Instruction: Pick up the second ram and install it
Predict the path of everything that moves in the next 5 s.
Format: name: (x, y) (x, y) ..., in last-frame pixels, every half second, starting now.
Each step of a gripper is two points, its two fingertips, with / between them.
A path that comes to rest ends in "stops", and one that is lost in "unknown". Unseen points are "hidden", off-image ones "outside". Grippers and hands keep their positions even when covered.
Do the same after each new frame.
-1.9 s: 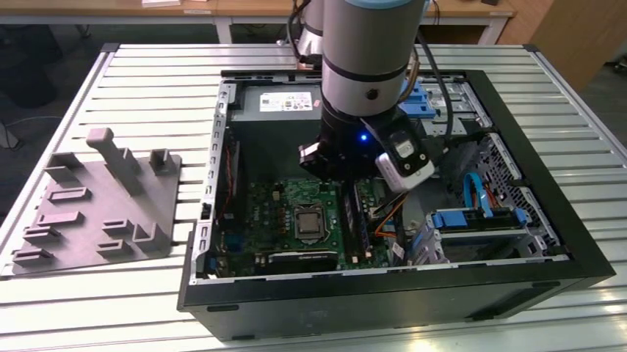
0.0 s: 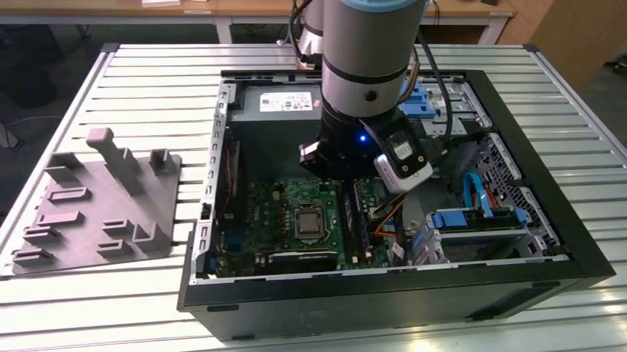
gripper: (352, 192)/(349, 192) (352, 193)/(349, 193) (351, 194)/(349, 194) (351, 195)/(349, 195) (351, 196)/(348, 197) (351, 198)/(348, 198) (351, 199)/(348, 199) (351, 201)/(348, 201) stops

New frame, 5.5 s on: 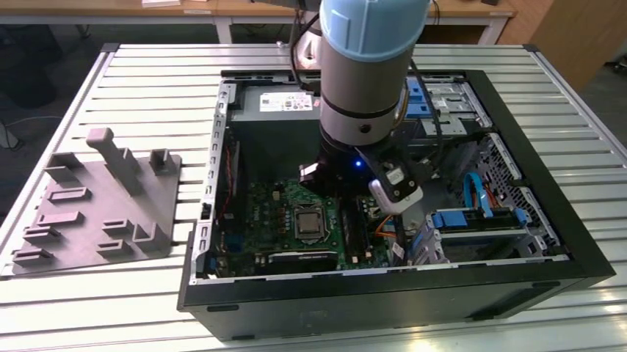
gripper: (350, 207)/(348, 207) (350, 210)/(347, 210) (350, 211)/(347, 211) (351, 213)/(349, 213) (352, 214)/(349, 214) (353, 215)/(350, 215) stops

